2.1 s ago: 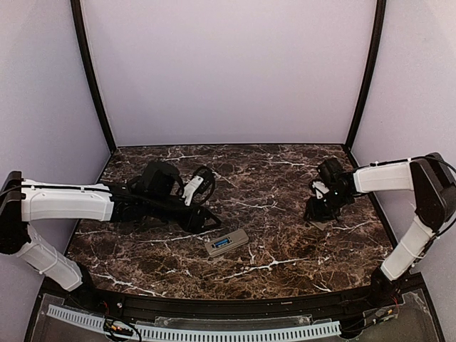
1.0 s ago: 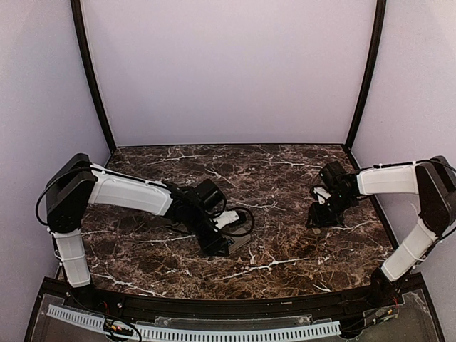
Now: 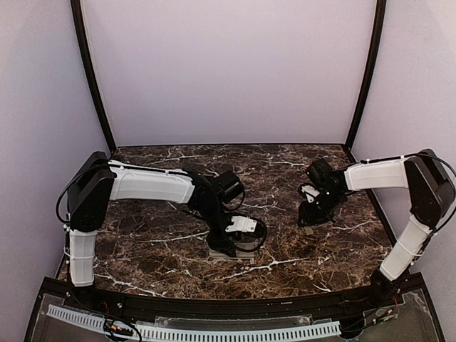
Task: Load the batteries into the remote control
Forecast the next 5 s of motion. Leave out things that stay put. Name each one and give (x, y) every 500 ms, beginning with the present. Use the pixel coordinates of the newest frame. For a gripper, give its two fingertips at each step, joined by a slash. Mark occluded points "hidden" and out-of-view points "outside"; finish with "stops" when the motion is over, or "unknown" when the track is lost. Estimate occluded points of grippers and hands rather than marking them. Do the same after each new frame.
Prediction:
small grey battery cover: (308, 229) (308, 229) (291, 221) hidden hidden hidden hidden hidden hidden hidden hidden
robot's left gripper: (239, 240)/(234, 256) (232, 210)/(230, 234) (206, 186)/(217, 215) (196, 179)/(213, 204) (181, 172)/(201, 194) (181, 173)/(201, 194) (178, 174)/(199, 194) stops
robot's right gripper: (300, 225)/(311, 223) (303, 225)/(311, 222) (297, 223)/(302, 220) (239, 217)/(241, 212) (217, 230)/(218, 224) (214, 240)/(214, 233) (217, 244)/(217, 238) (220, 247)/(221, 241) stops

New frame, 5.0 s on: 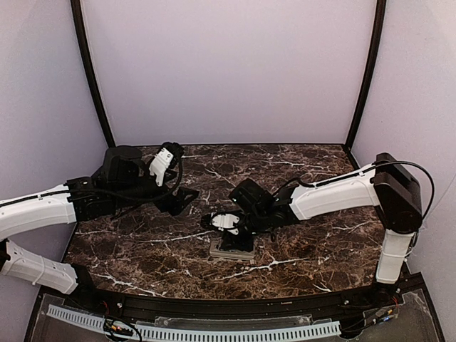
robot's left gripper: (176, 174)/(197, 192) (176, 174)/(197, 192) (176, 175)/(197, 193) (174, 174)/(196, 192) (176, 183)/(197, 199) (178, 190)/(197, 205) (180, 213)/(193, 224) (189, 233)/(199, 242) (202, 238)/(213, 246) (205, 237)/(215, 245) (204, 227)/(214, 235)
robot's right gripper: (222, 248)/(223, 242) (223, 253)/(224, 244) (223, 251)/(225, 243) (223, 253)/(228, 236) (237, 258)/(243, 240) (241, 262)/(247, 246) stops

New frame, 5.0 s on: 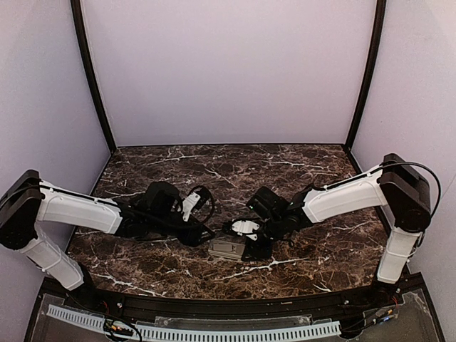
robot's left gripper: (204, 227)/(214, 235) (198, 236)/(209, 244) (199, 242)/(209, 250) (203, 239)/(213, 247) (204, 240)/(214, 247) (200, 241)/(210, 249) (199, 233)/(209, 241) (209, 235)/(215, 240) (212, 239)/(216, 242) (212, 242)/(215, 245) (214, 244)/(217, 245)

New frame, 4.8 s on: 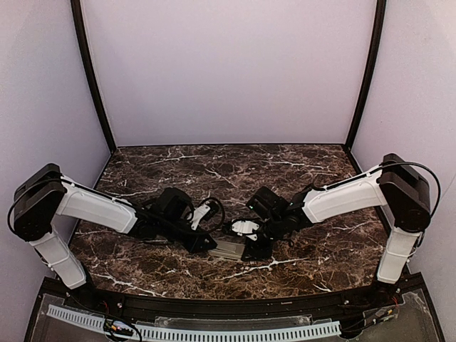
robot's left gripper: (213, 244)/(216, 246) (215, 243)/(217, 245) (215, 243)/(220, 247) (216, 243)/(221, 248) (215, 242)/(221, 248) (214, 239)/(220, 244) (214, 236)/(220, 242) (214, 239)/(220, 245) (216, 239)/(222, 245) (214, 240)/(221, 248) (215, 233)/(223, 244)

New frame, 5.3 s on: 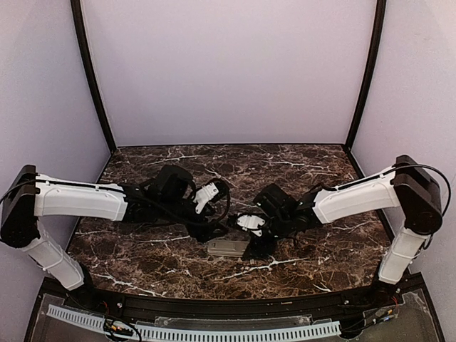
grey and white remote control: (230, 248) (230, 248) (230, 248) (231, 248) (234, 243) (254, 196) (260, 177) (261, 168) (260, 165) (252, 164) (269, 179)
small grey battery cover: (226, 245) (226, 245) (226, 245) (227, 245) (229, 241) (250, 196) (256, 180) (258, 171) (258, 168) hidden hidden
robot's left gripper: (214, 212)/(226, 231) (215, 226)/(220, 249) (221, 240)/(220, 258) (220, 243)/(218, 259) (220, 243)/(220, 257) (239, 200)/(241, 216) (251, 184)/(250, 201) (255, 177)/(254, 195) (255, 175)/(255, 192) (237, 167)/(242, 196) (195, 157)/(214, 176)
robot's right gripper: (245, 256)/(251, 235) (249, 217)/(264, 191) (265, 203)/(281, 182) (271, 196)/(287, 178) (276, 189)/(292, 174) (287, 179)/(296, 164) (284, 180)/(276, 152) (267, 184)/(259, 160) (260, 174)/(256, 159) (252, 167)/(252, 156) (260, 178)/(270, 176)

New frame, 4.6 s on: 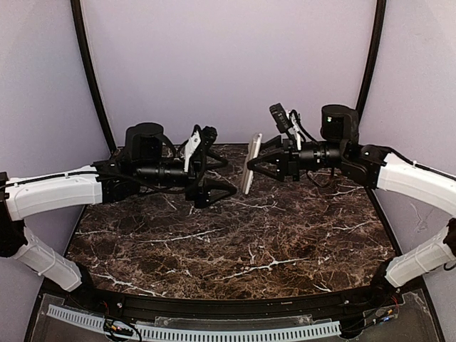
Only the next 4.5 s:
grey and white remote control: (251, 164) (272, 181) (255, 200) (242, 211) (237, 214) stops
robot's left gripper: (228, 163)/(235, 190) (195, 159)/(213, 178) (190, 164)/(210, 180) (172, 159)/(196, 171) (162, 158)/(188, 168) (162, 158)/(188, 169) (162, 159)/(187, 168) (162, 161)/(187, 170) (158, 161)/(182, 161) (167, 198)/(189, 197)
robot's right gripper: (248, 165)/(250, 155) (264, 179)/(274, 177) (249, 197)/(259, 193) (232, 213)/(242, 208) (229, 215)/(239, 209) (227, 216)/(237, 210) (226, 218)/(237, 211) (220, 220)/(238, 209) (246, 173)/(267, 166) (273, 195)/(291, 191)

